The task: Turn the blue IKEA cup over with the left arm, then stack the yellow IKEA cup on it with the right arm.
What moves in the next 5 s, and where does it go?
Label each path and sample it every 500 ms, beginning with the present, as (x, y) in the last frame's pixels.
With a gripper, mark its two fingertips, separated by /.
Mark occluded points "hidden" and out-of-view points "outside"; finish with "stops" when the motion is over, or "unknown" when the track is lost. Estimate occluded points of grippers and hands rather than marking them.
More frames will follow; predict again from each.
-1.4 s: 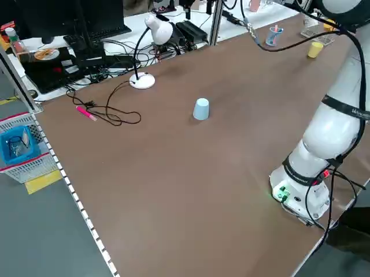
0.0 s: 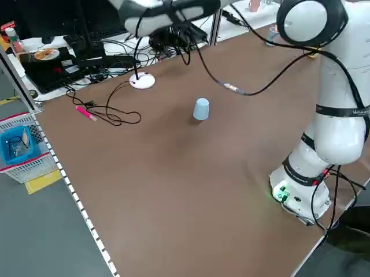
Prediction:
light blue plastic cup: (201, 109) (201, 109) (201, 109) (201, 109) (201, 109) (201, 109) (201, 109) (201, 108) (201, 105) (201, 103) (208, 85)
black two-finger gripper: (172, 57)/(180, 45) (178, 76)/(177, 62) (184, 95)/(173, 80) (191, 104)/(180, 89) (198, 113)/(187, 98) (203, 116)/(192, 103) (206, 114)/(196, 104) (207, 112)/(198, 103) (207, 109)/(197, 100) (206, 106)/(197, 98) (214, 88)/(204, 80)

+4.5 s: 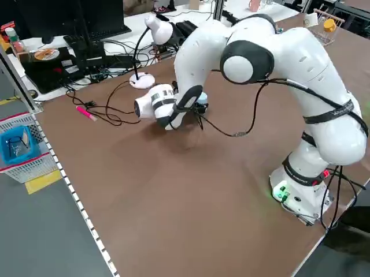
light blue plastic cup: (201, 103) (208, 85) (216, 68) (224, 54) (232, 41) (244, 40) (256, 45) (264, 55) (271, 61) (277, 66) (278, 70)
black two-finger gripper: (206, 106)/(197, 98) (214, 88)/(204, 80) (222, 71)/(211, 62) (230, 59)/(220, 48) (239, 46)/(228, 33) (248, 47)/(242, 31) (257, 54)/(256, 36) (263, 64)/(267, 47) (269, 69)/(274, 53) (275, 74)/(281, 58) (276, 77)/(282, 61)

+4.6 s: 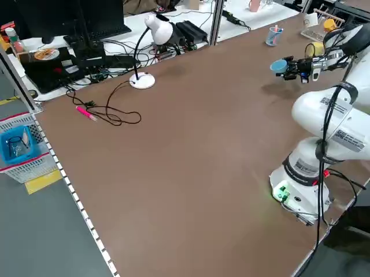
light blue plastic cup: (279, 68) (278, 70) (278, 73) (277, 74) stops
black two-finger gripper: (276, 75)/(283, 59) (275, 78)/(282, 62) (274, 80)/(282, 64) (275, 79)/(281, 63) (277, 75)/(280, 60) (279, 72)/(279, 57) (282, 49)/(282, 25) (284, 35)/(284, 6) outside outside outside

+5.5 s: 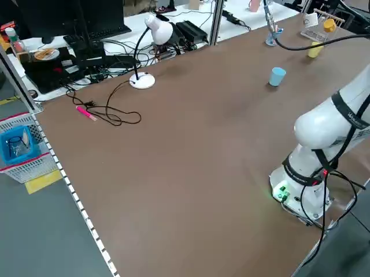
yellow plastic cup: (315, 50) (315, 50) (315, 50) (315, 50) (315, 50) (315, 50) (315, 49) (314, 48) (314, 47) (315, 46) (308, 38)
black two-finger gripper: outside outside outside (321, 36)/(324, 33) (318, 39)/(322, 37) (316, 42)/(320, 41) (315, 44)/(319, 43) (317, 42)/(320, 42) (318, 42)/(320, 41) (318, 42)/(320, 40) (312, 34)/(314, 32)

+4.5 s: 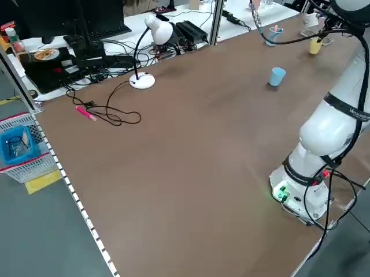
yellow plastic cup: (315, 46) (308, 38) (302, 31) (297, 28) (295, 29) (292, 31) (289, 39) (285, 48) (283, 56) (282, 58) (281, 60)
black two-finger gripper: (318, 42)/(320, 40) (312, 34)/(314, 32) (305, 26)/(308, 25) (301, 23)/(304, 22) (298, 24)/(301, 23) (295, 25)/(298, 24) (292, 34)/(294, 33) (289, 43)/(291, 42) (286, 51)/(288, 50) (285, 54)/(288, 52) (285, 56)/(287, 55)

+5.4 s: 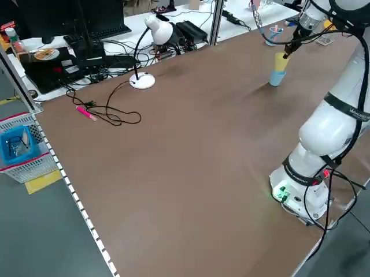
yellow plastic cup: (280, 62) (279, 66) (278, 70) (277, 73) stops
black two-finger gripper: (284, 58)/(287, 57) (283, 58)/(287, 57) (281, 59)/(288, 57) (280, 60)/(288, 58) (278, 51)/(290, 49) (282, 42)/(291, 38) (285, 34)/(293, 29) outside outside outside outside

